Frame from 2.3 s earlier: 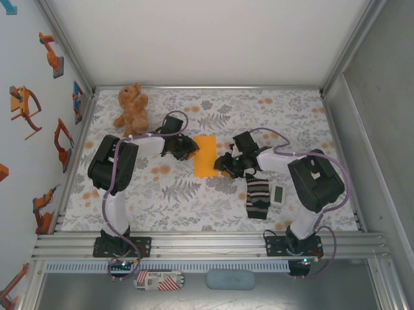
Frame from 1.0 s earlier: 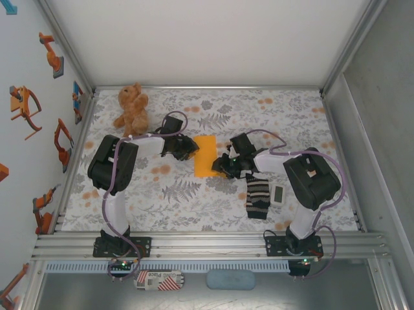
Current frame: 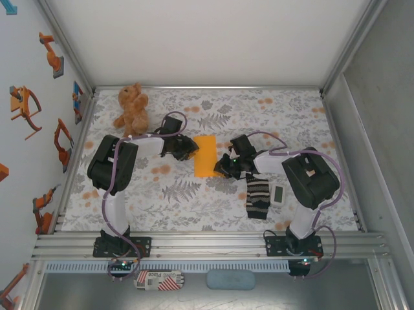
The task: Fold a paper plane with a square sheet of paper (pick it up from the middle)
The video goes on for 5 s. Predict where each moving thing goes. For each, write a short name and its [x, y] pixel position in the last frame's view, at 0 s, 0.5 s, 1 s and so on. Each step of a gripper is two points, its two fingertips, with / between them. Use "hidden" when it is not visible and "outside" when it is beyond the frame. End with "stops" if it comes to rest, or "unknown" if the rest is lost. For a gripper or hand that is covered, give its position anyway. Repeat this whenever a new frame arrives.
robot's right gripper: [214, 171]/[216, 172] [217, 172]/[217, 172] [217, 172]/[217, 172] [209, 161]/[209, 161] [202, 159]/[202, 159] stops

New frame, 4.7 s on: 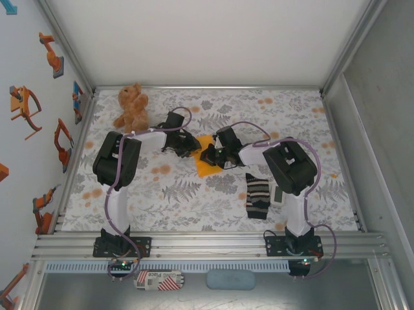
robot's left gripper: [198, 152]/[201, 150] [198, 152]/[201, 150] [198, 152]/[200, 151] [198, 152]/[200, 151] [198, 152]/[200, 151] [198, 152]/[200, 151] [197, 152]/[199, 150] [174, 138]/[177, 135] [179, 151]/[182, 149] [192, 153]/[194, 152] [198, 154]/[198, 154]

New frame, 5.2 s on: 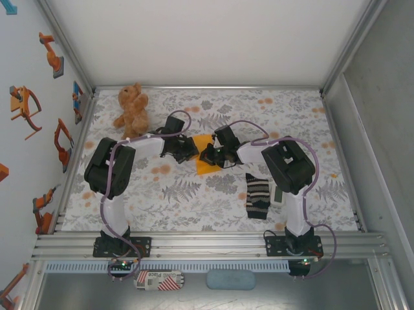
robot's left gripper: [198, 155]/[198, 155] [197, 156]/[198, 156] [197, 157]/[197, 157] [197, 156]/[197, 156] [197, 156]/[197, 156] [198, 157]/[199, 156] [203, 166]/[203, 166] [202, 169]/[202, 169] stops

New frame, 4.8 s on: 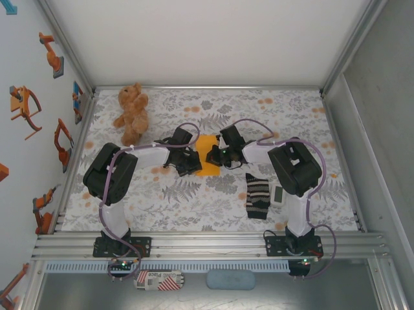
robot's left gripper: [200, 170]/[200, 170] [200, 170]/[200, 170] [200, 170]/[200, 170] [200, 170]/[200, 170] [203, 169]/[203, 169] [204, 169]/[204, 169] [197, 178]/[197, 178] [195, 169]/[195, 169] [202, 157]/[203, 157] stops
robot's right gripper: [206, 161]/[206, 161] [208, 162]/[208, 162] [225, 147]/[225, 147] [204, 159]/[205, 159] [205, 162]/[205, 162] [206, 162]/[206, 162] [206, 163]/[206, 163] [204, 157]/[204, 157] [214, 153]/[219, 155] [214, 153]/[220, 157] [212, 153]/[216, 156]

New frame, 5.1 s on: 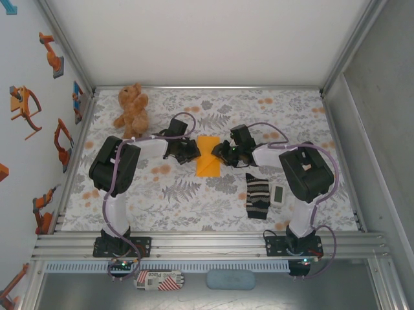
orange folded paper: [208, 156] [208, 156] [208, 154] [209, 151] [197, 123] [193, 114] [192, 113] [191, 115] [187, 123] [183, 132] [181, 137]
robot's left gripper: [199, 157]/[200, 156] [199, 157]/[200, 156] [199, 157]/[200, 156] [179, 144]/[186, 139] [175, 138]/[186, 127] [185, 128]/[191, 122] [186, 122]/[188, 120] [182, 122]/[183, 122] [177, 125]/[177, 125] [176, 133]/[176, 133] [188, 137]/[192, 140]
robot's right gripper: [212, 154]/[216, 158] [213, 157]/[215, 159] [212, 157]/[213, 157] [211, 147]/[211, 147] [201, 117]/[201, 117] [198, 111]/[198, 111] [200, 110]/[200, 110] [206, 112]/[210, 115] [238, 112]/[250, 117] [251, 120]/[264, 125] [264, 120]/[275, 126]

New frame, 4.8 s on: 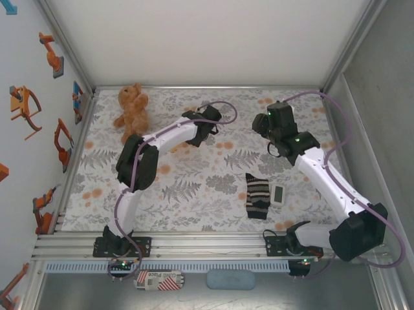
orange folded paper: [181, 137] [181, 137] [181, 137] [180, 137] [189, 145] [201, 152] stops
robot's left gripper: [183, 135]/[185, 135] [196, 144]/[206, 147] [154, 144]/[170, 139] [140, 146]/[159, 138] [142, 145]/[162, 137] [159, 147]/[179, 141] [174, 155]/[191, 148] [186, 164]/[195, 159] [188, 168]/[194, 165] [194, 163]/[199, 160] [189, 165]/[194, 161]
robot's right gripper: [259, 121]/[271, 126] [256, 122]/[266, 127] [203, 133]/[207, 134] [177, 138]/[179, 139] [184, 148]/[186, 149] [202, 150]/[205, 151] [205, 152]/[207, 153] [208, 158]/[209, 159] stops

